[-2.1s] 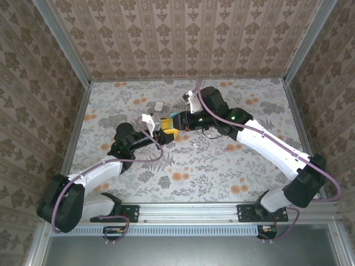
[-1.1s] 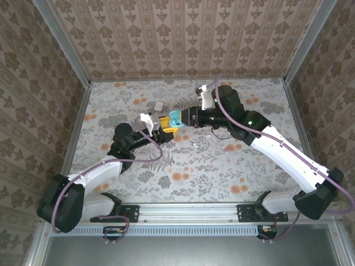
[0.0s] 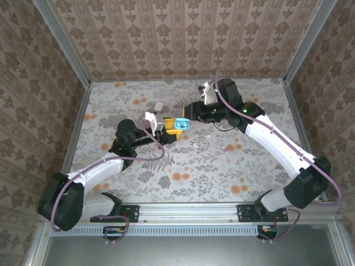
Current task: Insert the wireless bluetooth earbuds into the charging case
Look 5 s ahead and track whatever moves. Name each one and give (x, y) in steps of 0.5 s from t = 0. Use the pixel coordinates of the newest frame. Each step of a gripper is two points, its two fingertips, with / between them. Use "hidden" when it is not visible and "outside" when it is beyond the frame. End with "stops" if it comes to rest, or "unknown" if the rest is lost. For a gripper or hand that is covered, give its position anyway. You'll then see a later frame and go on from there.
blue charging case: (182, 124) (180, 122) (180, 120) (178, 117) (203, 112) (224, 118) (233, 131) (236, 132) (239, 133) stops
robot's left gripper: (179, 124)/(182, 131) (178, 121)/(181, 128) (178, 118)/(181, 125) (177, 116)/(181, 123) (176, 114)/(184, 129) (166, 109)/(178, 121) (162, 107)/(175, 117) (154, 105)/(167, 111) (141, 111)/(155, 113) (144, 121)/(156, 124) (145, 120)/(155, 124)
robot's right gripper: (183, 114)/(188, 115) (184, 121)/(190, 124) (178, 115)/(181, 120) (178, 115)/(179, 119) (187, 111)/(188, 114) (230, 117)/(232, 121) (231, 128)/(234, 131) (234, 130)/(239, 135) (236, 128)/(246, 136) (242, 115)/(254, 124) (239, 117)/(252, 126)

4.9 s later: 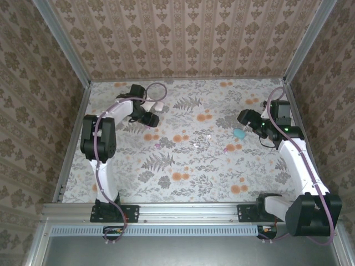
pink charging case: hidden hidden hidden (185, 151) (186, 150) (187, 150) (187, 150) (189, 141) (191, 127) (191, 114) (189, 106)
robot's left gripper: (144, 120)/(155, 124) (146, 122)/(153, 125) (162, 121)/(167, 125) (181, 149)/(182, 156) (187, 148)/(186, 156) (188, 147)/(188, 155) (187, 146)/(187, 155) (187, 144)/(187, 153) (174, 129)/(179, 147) (178, 112)/(183, 127) (183, 104)/(186, 117)
robot's right gripper: (240, 117)/(252, 125) (238, 119)/(250, 127) (237, 121)/(248, 130) (219, 132)/(226, 139) (195, 144)/(202, 149) (185, 148)/(192, 152) (185, 147)/(189, 150) (185, 147)/(189, 149) (192, 132)/(194, 134) (193, 111)/(193, 114) (192, 106)/(192, 109)

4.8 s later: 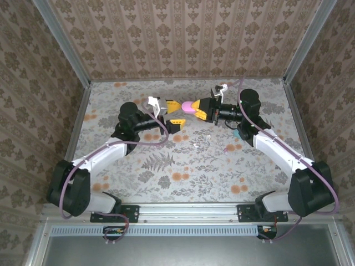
robot's left gripper: (181, 107)/(185, 120) (185, 103)/(187, 115) (187, 104)/(188, 114) stops

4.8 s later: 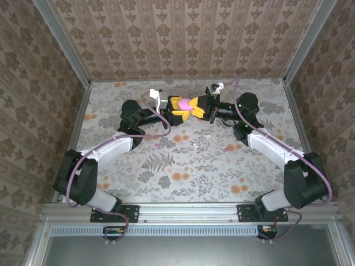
pink charging case: (185, 104) (186, 104) (186, 105) (187, 106) (191, 109) (192, 110) (192, 111) (192, 111) (191, 112) stops
robot's left gripper: (188, 104)/(189, 113) (188, 104)/(189, 113) (188, 105)/(189, 113) (189, 105)/(191, 113) (191, 109)/(192, 116) (192, 110)/(194, 118) (193, 111)/(194, 118) (193, 113)/(194, 120) (191, 115)/(192, 123) stops
robot's right gripper: (189, 104)/(189, 107) (189, 104)/(189, 107) (189, 104)/(189, 108) (192, 105)/(193, 113) (198, 112)/(204, 115) (196, 118)/(203, 120) (195, 114)/(203, 116) (198, 108)/(206, 112) (214, 107)/(222, 110) (222, 146)/(230, 149) (223, 151)/(231, 153)

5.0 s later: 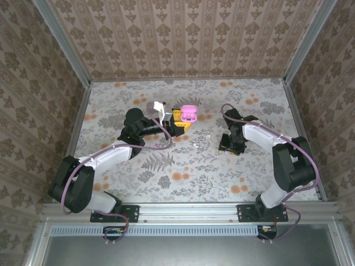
pink earbud: (226, 150) (226, 150) (226, 150) (226, 150) (226, 150) (226, 151) (226, 152) (226, 152) hidden (206, 120) (197, 116)
robot's right gripper: (223, 151)/(231, 153) (222, 149)/(229, 151) (221, 149)/(228, 151) (222, 149)/(228, 151) (222, 148)/(227, 149) (223, 149)/(228, 150) (224, 151)/(228, 151) (224, 152)/(228, 152) (217, 132)/(220, 134) (205, 116)/(207, 117) (198, 113)/(200, 114)

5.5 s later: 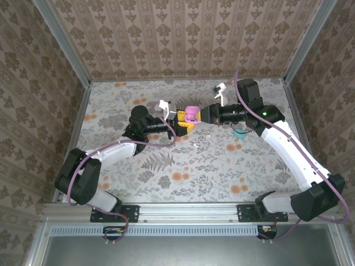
pink charging case: (192, 115) (193, 116) (193, 116) (193, 115) (193, 114) (193, 113) (193, 113) (193, 113) (185, 113) (175, 113) (165, 113)
pink earbud: (195, 117) (195, 117) (195, 118) (194, 117) (194, 117) (194, 116) (194, 116) (194, 116) (187, 116) (178, 116) (170, 116)
robot's left gripper: (193, 118)/(194, 125) (194, 119)/(195, 127) (194, 120)/(195, 127) (193, 118)/(195, 126) (193, 118)/(195, 125) (193, 117)/(195, 124) (193, 117)/(195, 124) (194, 117)/(195, 124) (194, 117)/(195, 124) (181, 112)/(184, 119) (165, 115)/(169, 123)
robot's right gripper: (196, 117)/(199, 117) (196, 117)/(198, 117) (196, 118)/(198, 118) (195, 116)/(197, 116) (195, 115)/(198, 115) (195, 114)/(198, 114) (195, 113)/(198, 113) (195, 113)/(199, 112) (199, 110)/(204, 109) (208, 108)/(214, 109) (169, 129)/(175, 131)

